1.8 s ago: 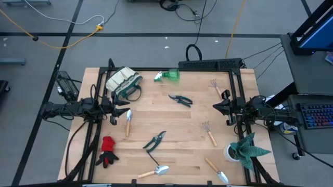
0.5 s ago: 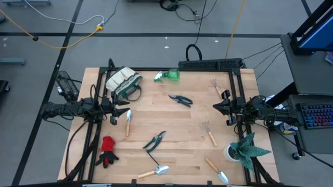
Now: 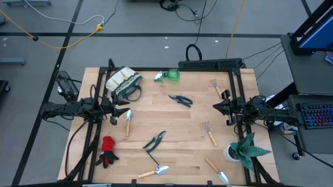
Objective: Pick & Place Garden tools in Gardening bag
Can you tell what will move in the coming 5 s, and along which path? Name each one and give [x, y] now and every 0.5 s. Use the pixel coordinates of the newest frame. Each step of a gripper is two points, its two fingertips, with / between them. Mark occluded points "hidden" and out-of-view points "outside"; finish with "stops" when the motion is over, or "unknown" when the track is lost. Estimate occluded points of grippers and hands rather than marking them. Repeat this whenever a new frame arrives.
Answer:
robot's left gripper: [130, 104]/[130, 109] [130, 104]/[130, 109] [130, 104]/[130, 109] [129, 99]/[130, 104] [129, 99]/[130, 104] [128, 97]/[129, 102] [127, 94]/[128, 98] [130, 89]/[133, 94] [130, 86]/[133, 90] [127, 87]/[130, 91] [127, 89]/[130, 92]
robot's right gripper: [212, 107]/[212, 107] [212, 107]/[212, 107] [212, 107]/[212, 107] [213, 107]/[213, 107] [215, 103]/[215, 103] [214, 100]/[214, 98] [213, 99]/[214, 95] [206, 89]/[207, 86] [195, 86]/[197, 83] [189, 86]/[190, 83] [188, 88]/[190, 84]

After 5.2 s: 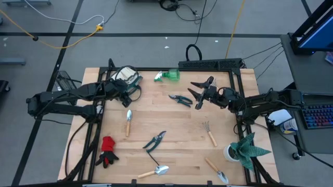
beige and green gardening bag: [124, 84] [124, 84] [124, 84] [124, 84] [124, 83] [124, 83] [124, 83] [123, 82] [127, 84] [134, 86] [141, 88]
robot's left gripper: [127, 89]/[130, 93] [127, 89]/[130, 93] [128, 91]/[131, 95] [125, 88]/[129, 94] [123, 84]/[127, 89] [120, 91]/[124, 95] [117, 94]/[121, 98] [114, 90]/[119, 94] [116, 92]/[117, 92] [124, 89]/[124, 89] [134, 86]/[134, 86]

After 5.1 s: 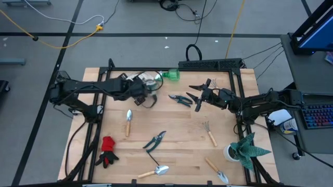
beige and green gardening bag: [143, 89] [148, 93] [153, 97] [156, 99] [156, 98] [157, 98] [158, 97] [159, 98] [162, 100] [165, 104] [165, 107]
robot's left gripper: [135, 86]/[136, 86] [141, 91]/[141, 91] [146, 93]/[146, 93] [146, 93]/[146, 93] [147, 92]/[147, 92] [150, 91]/[151, 91] [152, 91]/[152, 91] [152, 91]/[152, 91] [150, 95]/[150, 95] [148, 97]/[148, 98] [145, 99]/[146, 100]
robot's right gripper: [186, 92]/[189, 87] [184, 99]/[186, 93] [176, 102]/[177, 96] [168, 104]/[169, 99] [169, 105]/[170, 99] [169, 103]/[170, 98] [171, 96]/[173, 93] [172, 94]/[172, 94] [174, 96]/[174, 96] [181, 102]/[181, 102] [180, 102]/[180, 102]

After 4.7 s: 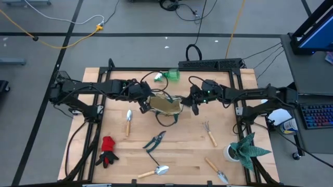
beige and green gardening bag: [166, 105] [164, 108] [164, 112] stops
robot's left gripper: [147, 95]/[147, 96] [145, 102]/[146, 103] [143, 104]/[143, 105] [141, 102]/[141, 103] [140, 97]/[140, 98] [139, 92]/[139, 93] [139, 92]/[139, 93] [139, 92]/[139, 93] [138, 89]/[138, 90] stops
robot's right gripper: [180, 102]/[180, 102] [179, 102]/[179, 102] [178, 109]/[178, 109] [177, 115]/[177, 114] [177, 110]/[177, 109] [178, 108]/[178, 104] [183, 98]/[184, 93] [186, 97]/[188, 92] [186, 97]/[188, 92] [186, 97]/[188, 93] [190, 100]/[192, 96]

